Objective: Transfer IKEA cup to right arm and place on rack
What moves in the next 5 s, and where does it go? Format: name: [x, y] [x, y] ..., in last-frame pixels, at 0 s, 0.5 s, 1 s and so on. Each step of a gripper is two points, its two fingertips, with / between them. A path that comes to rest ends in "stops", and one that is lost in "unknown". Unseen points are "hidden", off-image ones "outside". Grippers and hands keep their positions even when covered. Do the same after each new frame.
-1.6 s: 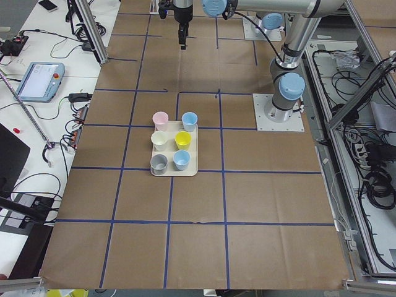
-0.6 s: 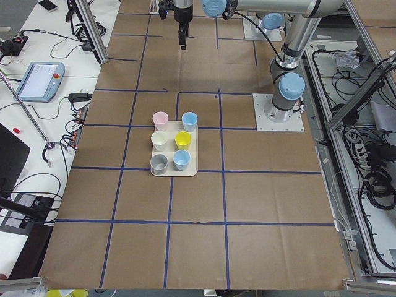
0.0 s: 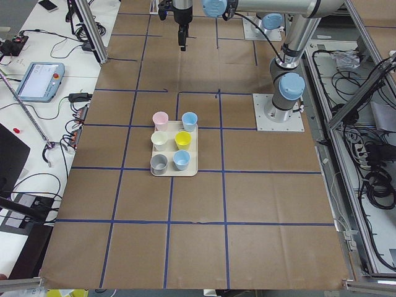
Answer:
robot's left gripper: [183, 51]/[186, 39] [180, 58]/[182, 45] [170, 73]/[172, 59] [154, 84]/[158, 69] [151, 100]/[154, 84] [152, 102]/[154, 88] [156, 110]/[158, 96] [161, 117]/[162, 104] [162, 120]/[163, 107] [161, 120]/[162, 108] [162, 116]/[163, 114]

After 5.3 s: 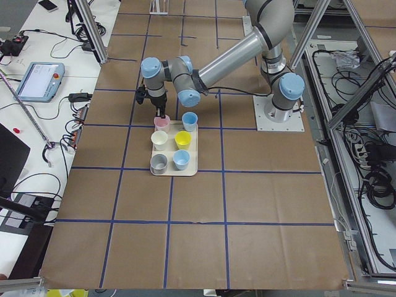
pink cup: [162, 124] [160, 119] [157, 112] [152, 96] [148, 80] [145, 67] [143, 55] [146, 43] [155, 32] [165, 20] [170, 13]
robot's left gripper: [164, 118]/[164, 117] [163, 117]/[163, 116] [159, 109]/[159, 108] [155, 90]/[156, 90] [152, 73]/[153, 72] [141, 63]/[141, 62] [140, 51]/[140, 51] [153, 42]/[153, 42] [168, 23]/[168, 23] [176, 15]/[176, 15] [177, 13]/[178, 13]
robot's right gripper: outside outside outside outside outside outside outside/[170, 1] outside/[170, 4] outside/[165, 5] outside/[166, 6] outside/[170, 9]

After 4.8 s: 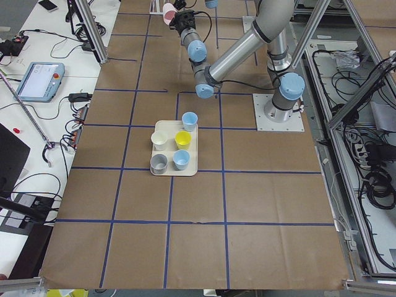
robot's right gripper: outside/[169, 9] outside/[171, 8] outside/[172, 10] outside/[172, 14] outside/[171, 15] [166, 1]/[170, 18] outside/[168, 17] [164, 0]/[168, 17] [164, 1]/[168, 18] [162, 4]/[165, 16] [162, 3]/[165, 15]

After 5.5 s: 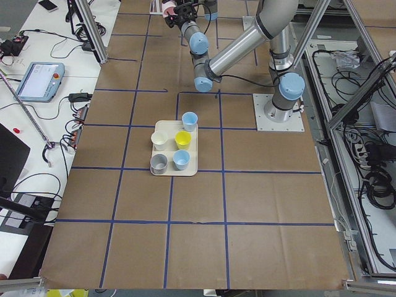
pink cup: [169, 9] [164, 5] [160, 2] hidden hidden hidden hidden hidden hidden hidden hidden
robot's left gripper: [168, 13]/[183, 7] [160, 19]/[175, 10] [151, 32]/[163, 18] [144, 50]/[151, 34] [147, 54]/[150, 38] [164, 59]/[164, 45] [177, 59]/[176, 46] [178, 60]/[177, 47] [178, 59]/[177, 46] [180, 58]/[179, 45] [181, 57]/[180, 44]
robot's right gripper: [162, 3]/[165, 15] outside/[161, 10] outside outside outside outside outside outside outside outside outside

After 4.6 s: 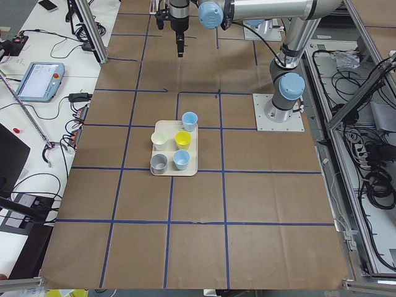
robot's left gripper: [180, 57]/[179, 45] [181, 57]/[180, 44] [182, 57]/[181, 45] [182, 58]/[181, 45] [181, 61]/[182, 48] [180, 67]/[181, 54] [185, 82]/[185, 68] [195, 95]/[195, 80] [196, 101]/[196, 87] [192, 108]/[192, 94] [191, 116]/[191, 102]

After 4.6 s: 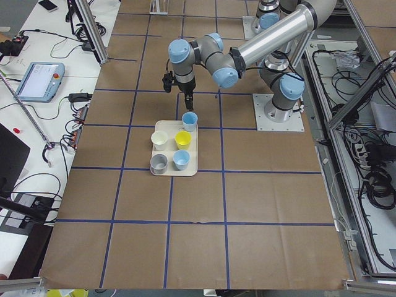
light blue cup: [189, 121] [189, 121] [189, 121] [189, 121] [189, 123] [187, 123] [178, 115] [166, 100] [160, 89] [154, 75] [148, 59]
robot's left gripper: [191, 110]/[191, 95] [191, 118]/[191, 104] [192, 121]/[192, 107] [193, 121]/[193, 111] [193, 120]/[193, 120] [187, 118]/[187, 117] [177, 106]/[177, 105] [169, 94]/[169, 93] [156, 75]/[156, 74] [147, 57]/[148, 57] [148, 52]/[148, 51]

